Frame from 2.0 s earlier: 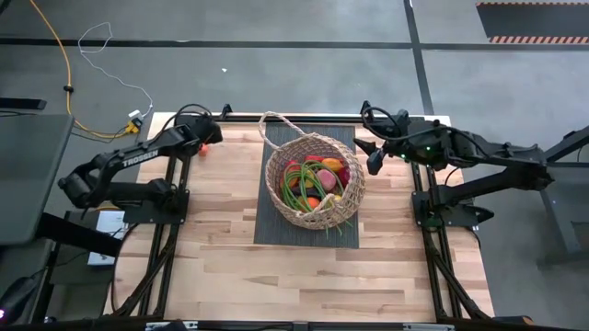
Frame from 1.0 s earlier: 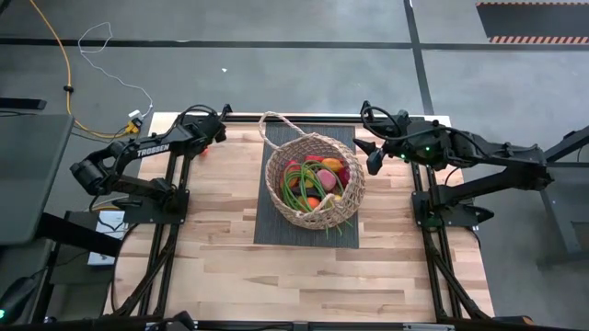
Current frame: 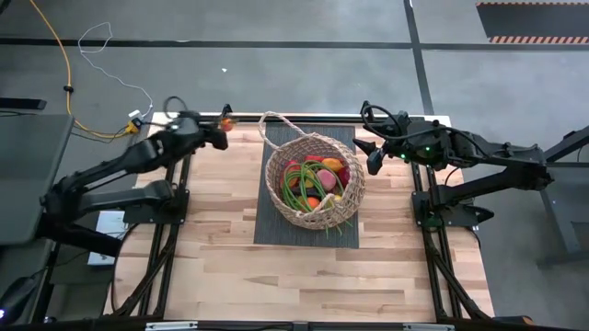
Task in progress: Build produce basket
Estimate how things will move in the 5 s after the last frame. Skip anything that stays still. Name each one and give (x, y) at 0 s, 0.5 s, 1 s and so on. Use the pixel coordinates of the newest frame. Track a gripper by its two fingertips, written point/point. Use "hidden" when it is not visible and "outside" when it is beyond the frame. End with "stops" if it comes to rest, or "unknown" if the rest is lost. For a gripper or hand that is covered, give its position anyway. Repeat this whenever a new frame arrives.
orange-red fruit pair on stem: (224, 124) (239, 172) (239, 175) (239, 175) hidden hidden hidden hidden hidden hidden hidden
robot's left gripper: (217, 124)/(217, 124) (221, 120)/(221, 120) (235, 140)/(237, 143) (240, 162)/(247, 181) (248, 166)/(253, 183) (249, 170)/(251, 183) (248, 173)/(250, 178) (250, 173)/(250, 174) (247, 155)/(247, 155) (248, 152)/(248, 152) (250, 161)/(250, 161)
robot's right gripper: (353, 140)/(362, 128) (352, 141)/(360, 129) (351, 143)/(359, 131) (352, 144)/(360, 132) (353, 146)/(361, 133) (353, 146)/(361, 133) (353, 146)/(361, 133) (353, 146)/(361, 133) (355, 152)/(363, 139) (367, 168)/(374, 155) (361, 167)/(366, 155)

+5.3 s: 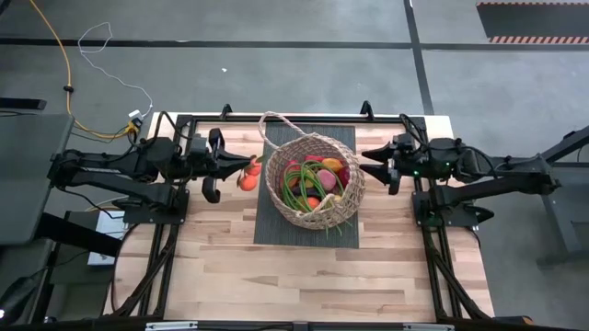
orange-red fruit pair on stem: (250, 175) (250, 175) (251, 175) (253, 177) (258, 178) (282, 177) (306, 177) hidden hidden (314, 194) (314, 194)
robot's left gripper: (250, 161)/(250, 161) (250, 161)/(250, 161) (250, 162)/(250, 162) (254, 166)/(254, 166) (253, 167)/(253, 167) (260, 166)/(260, 166) (313, 160)/(313, 160) (323, 172)/(323, 172) (324, 180)/(326, 181) (323, 174)/(331, 180) (320, 157)/(326, 165)

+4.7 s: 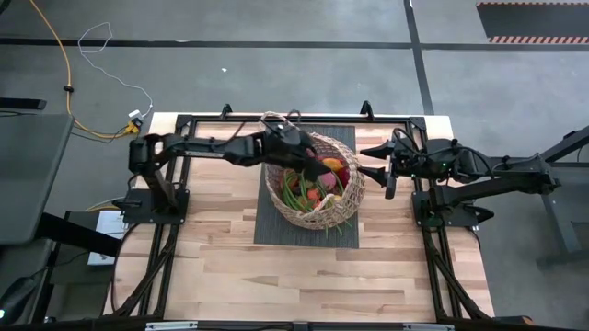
robot's left gripper: (322, 165)/(331, 171) (312, 153)/(313, 166) (265, 150)/(263, 168) (242, 155)/(242, 157) (242, 160)/(242, 160) (246, 167)/(246, 167) (232, 170)/(232, 170) (227, 174)/(227, 174) (237, 185)/(237, 185) (237, 183)/(237, 183) (230, 180)/(230, 180)
robot's right gripper: (357, 168)/(359, 153) (357, 166)/(359, 151) (358, 163)/(360, 149) (358, 163)/(360, 149) (358, 163)/(360, 149) (358, 163)/(360, 149) (360, 161)/(362, 148) (360, 162)/(362, 149) (360, 163)/(362, 151) (376, 171)/(376, 158) (389, 169)/(388, 157)

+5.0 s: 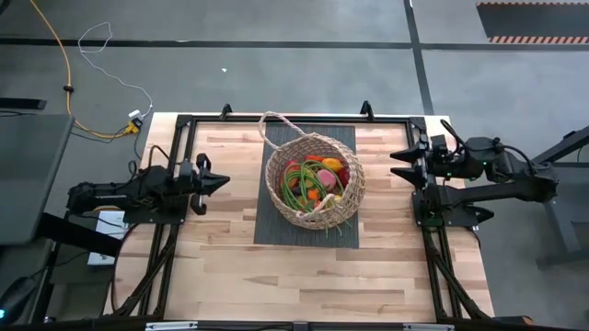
robot's left gripper: (230, 180)/(230, 180) (231, 193)/(231, 193) stops
robot's right gripper: (389, 169)/(388, 157) (385, 174)/(385, 163) (382, 188)/(382, 187) (380, 188)/(380, 188) (377, 190)/(377, 190) (372, 191)/(372, 191) stops

